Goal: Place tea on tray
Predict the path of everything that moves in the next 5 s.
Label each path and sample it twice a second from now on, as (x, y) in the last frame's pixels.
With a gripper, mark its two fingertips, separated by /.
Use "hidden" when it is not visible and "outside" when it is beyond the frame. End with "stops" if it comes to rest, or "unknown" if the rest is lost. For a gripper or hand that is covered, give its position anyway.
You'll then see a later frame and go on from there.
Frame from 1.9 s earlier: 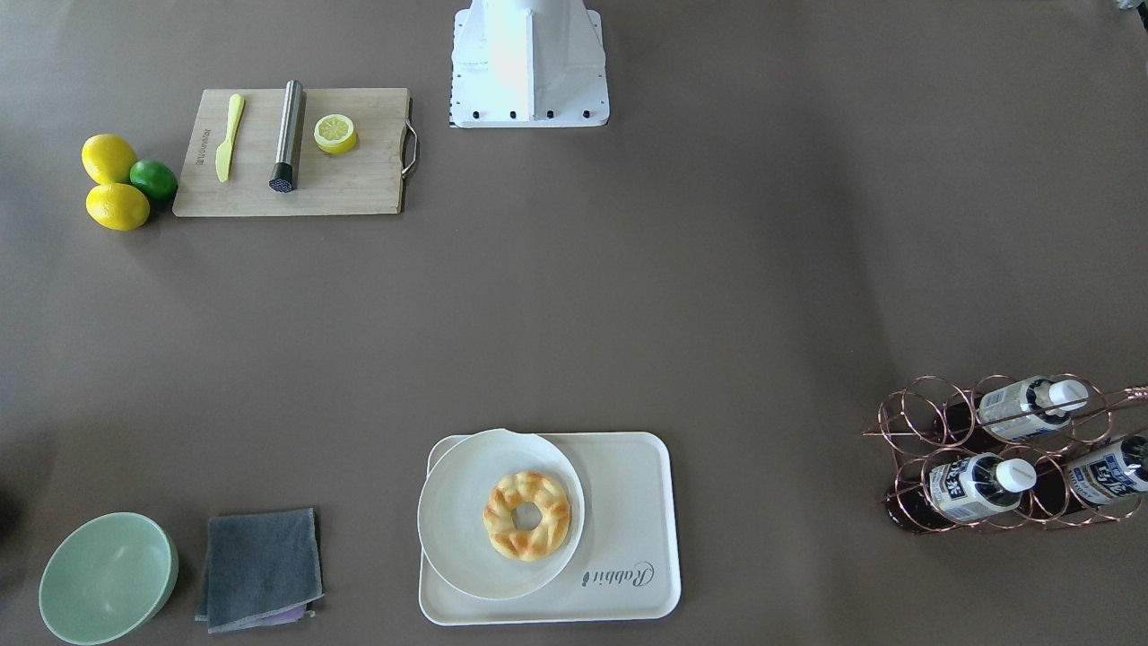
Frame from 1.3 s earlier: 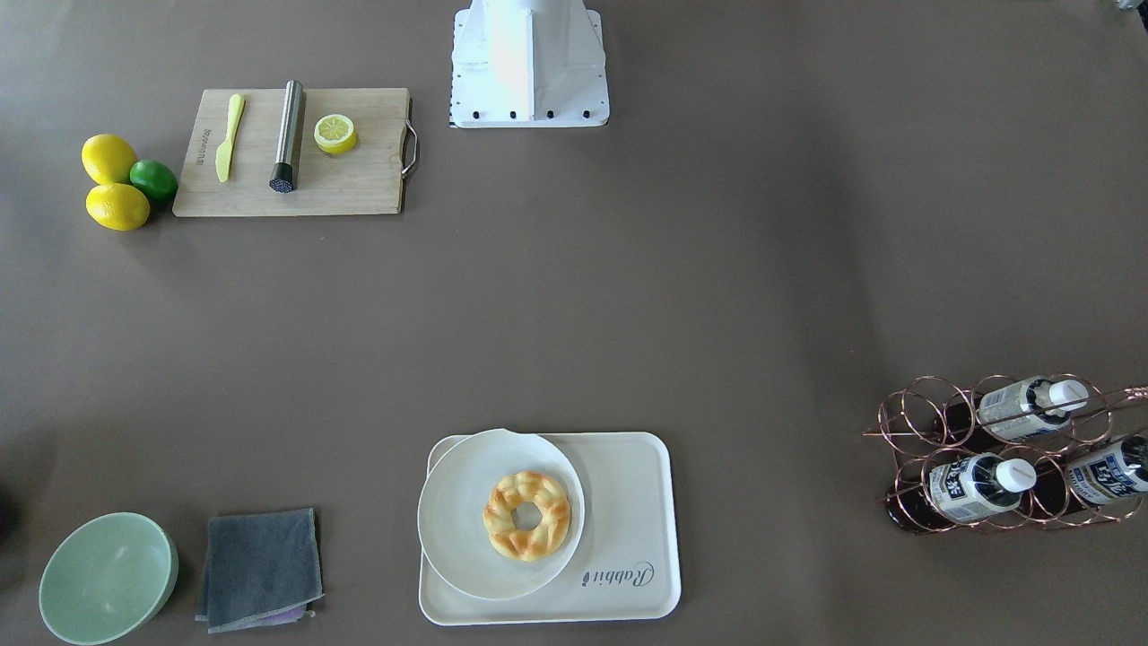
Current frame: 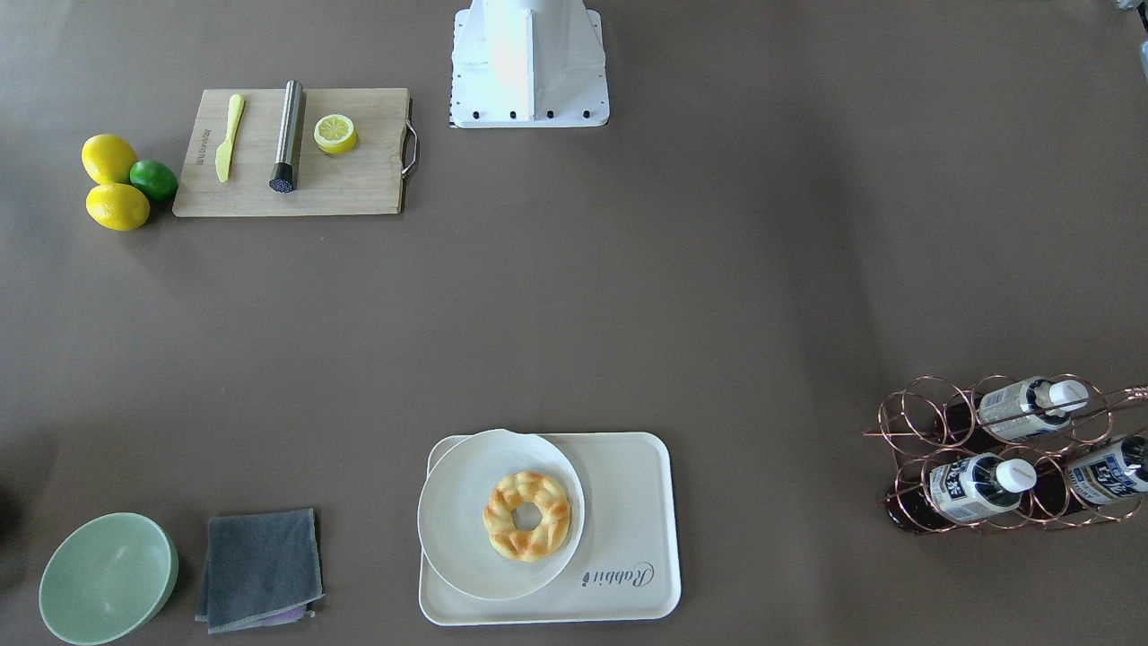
robot's left gripper: outside outside outside outside outside/(1110, 285) outside/(1075, 308) (1097, 348)/(1015, 338) (1107, 369)/(1024, 362) (1099, 393)/(1026, 388) (1086, 405)/(1037, 402) (1085, 409)/(1052, 406)

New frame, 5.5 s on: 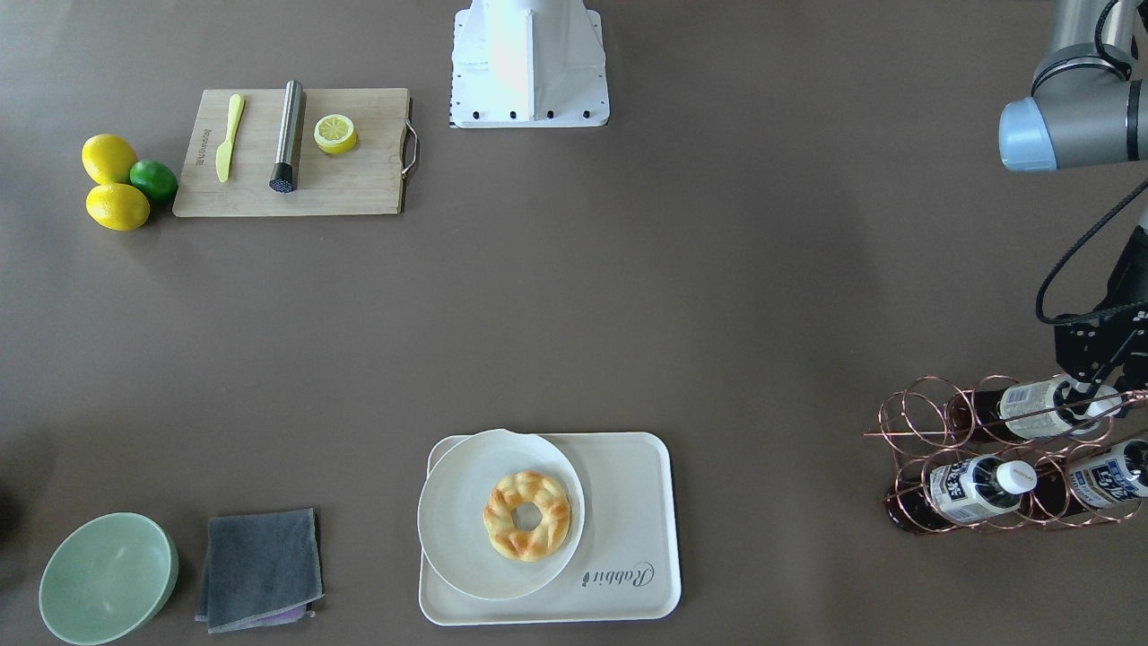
dark tea bottle with white cap: (1035, 411) (1054, 372) (1072, 333) (928, 297) (757, 268) (660, 243) (562, 217) (547, 211) stops
robot's left gripper: (1114, 412)/(1080, 409) outside/(1146, 381) outside (1080, 272)/(1044, 270) (797, 239)/(764, 239) (626, 205)/(597, 204) (574, 185)/(547, 184) (563, 178)/(537, 176) (569, 172)/(524, 168) (628, 179)/(556, 170) (778, 237)/(699, 224)
robot's right gripper: outside outside outside outside outside outside outside outside outside (2, 243)/outside (221, 169)/(160, 176)

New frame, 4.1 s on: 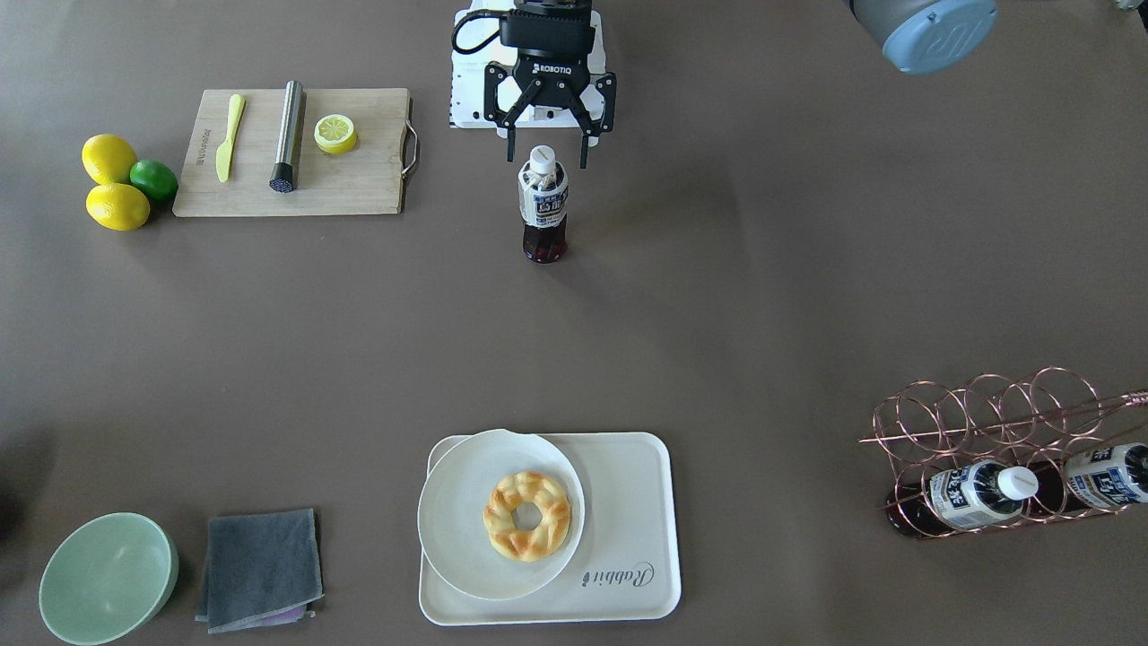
dark tea bottle with white cap: (543, 208) (543, 208) (543, 208) (543, 208) (543, 208) (543, 208) (543, 208) (559, 271) (577, 343) (594, 408) (607, 445)
robot's left gripper: (577, 167)/(518, 161) (664, 194)/(589, 186) (817, 254)/(738, 238) (940, 291)/(855, 269) (1038, 283)/(951, 260) (1073, 267)/(987, 245) (1081, 266)/(995, 245) (1082, 273)/(996, 252) stops
robot's right gripper: outside (53, 229)/outside (278, 150)/(217, 156) (431, 112)/(364, 113) (547, 124)/(477, 126) (571, 138)/(501, 144) (572, 148)/(514, 153) (560, 161)/(535, 164) (579, 236)/(550, 238) (619, 371)/(587, 373) (643, 443)/(611, 444)

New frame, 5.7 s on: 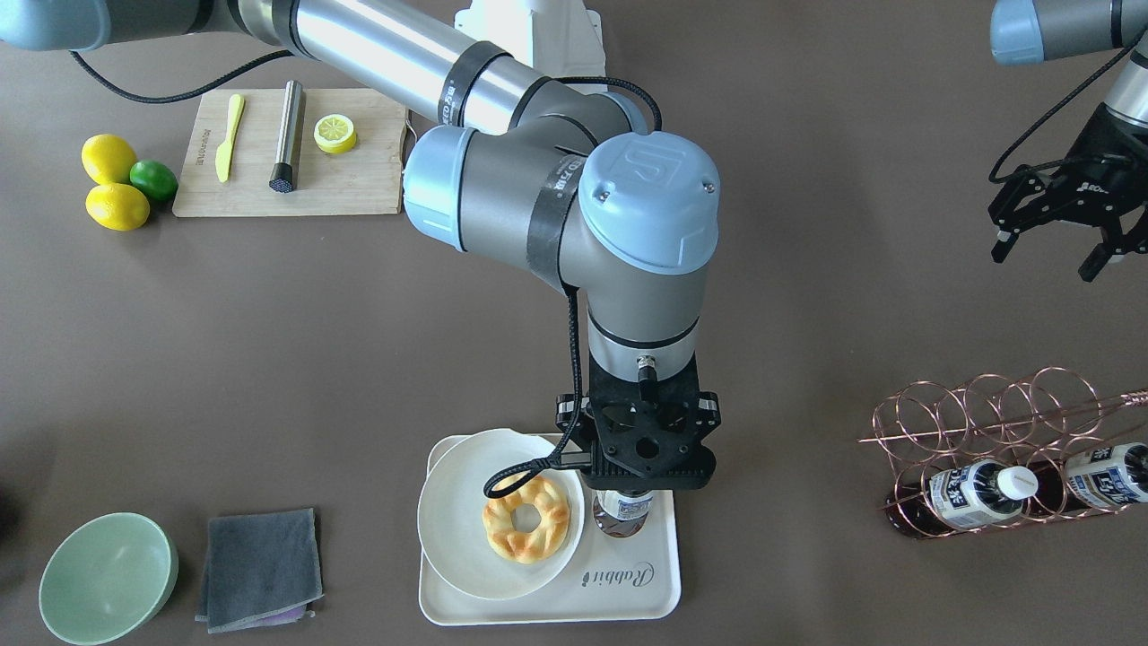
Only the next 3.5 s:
robot's left gripper: (1082, 275)/(999, 257) (1083, 274)/(999, 256) (1082, 276)/(999, 258) (1116, 261)/(1036, 244) outside/(1135, 201) outside outside outside
robot's right gripper: (652, 463)/(620, 463) (669, 459)/(611, 460) (646, 462)/(555, 465) (405, 490)/(310, 506) (44, 492)/outside outside outside outside

